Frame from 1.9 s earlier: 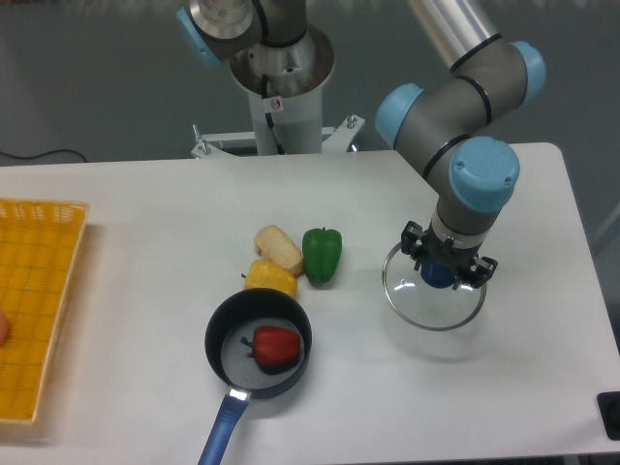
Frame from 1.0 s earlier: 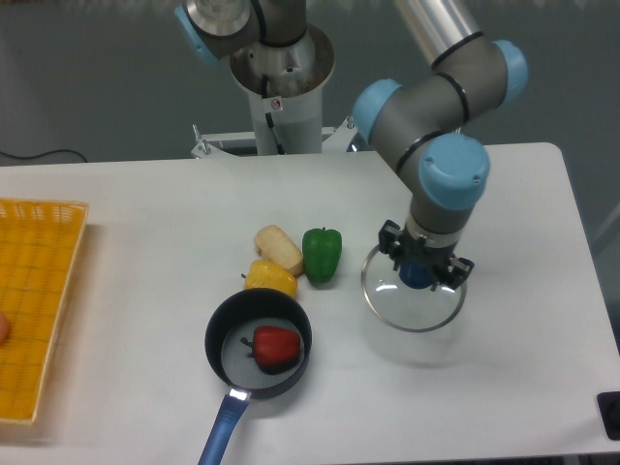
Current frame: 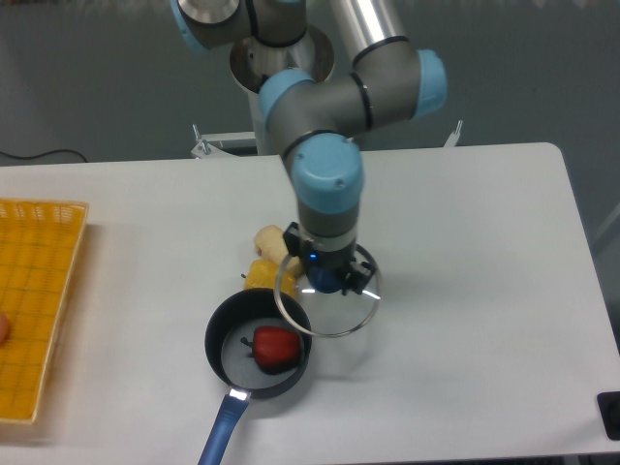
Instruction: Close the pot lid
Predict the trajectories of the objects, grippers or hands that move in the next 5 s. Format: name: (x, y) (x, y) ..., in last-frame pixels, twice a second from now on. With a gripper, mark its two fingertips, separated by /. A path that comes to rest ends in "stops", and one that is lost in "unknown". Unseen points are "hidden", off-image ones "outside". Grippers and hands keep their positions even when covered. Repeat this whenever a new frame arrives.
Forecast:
glass pot lid with blue knob: (327, 290) (295, 295) (272, 307) (262, 320) (263, 332) (264, 333) (266, 334) (267, 336) (265, 338) (264, 340) (262, 342)
gripper: (345, 288)/(315, 271) (311, 294)/(282, 276) (286, 309)/(258, 291) (275, 322)/(246, 305) (276, 332)/(247, 314) (280, 337)/(251, 319) (283, 336)/(254, 319) (281, 337)/(252, 319) (280, 339)/(251, 323) (279, 343)/(249, 327) (276, 343)/(247, 327)

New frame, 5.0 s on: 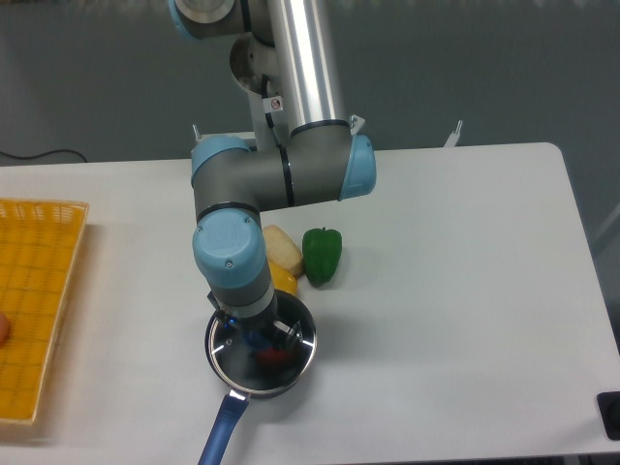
gripper: (276, 343)/(247, 327) (275, 343)/(246, 327) (274, 342)/(245, 325) (269, 341)/(240, 324) (269, 341)/(240, 324) (269, 340)/(240, 323) (269, 340)/(240, 323) (269, 338)/(240, 322) (269, 339)/(240, 322) (276, 341)/(233, 316) (276, 341)/(230, 314)

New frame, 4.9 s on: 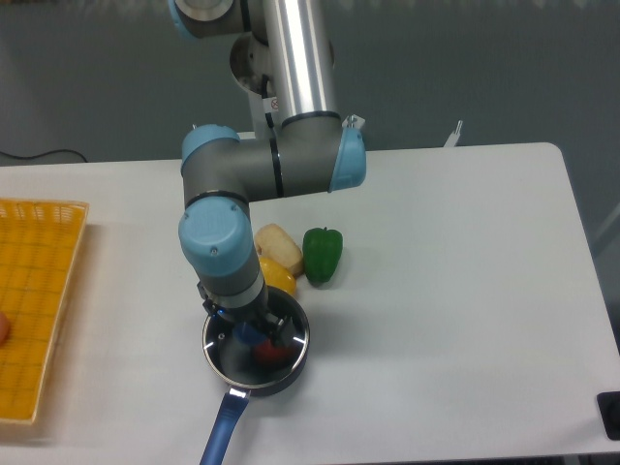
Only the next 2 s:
gripper: (277, 341)/(231, 314) (275, 322)/(229, 295) (313, 304)/(267, 274) (369, 283)/(329, 245) (423, 267)/(392, 222)

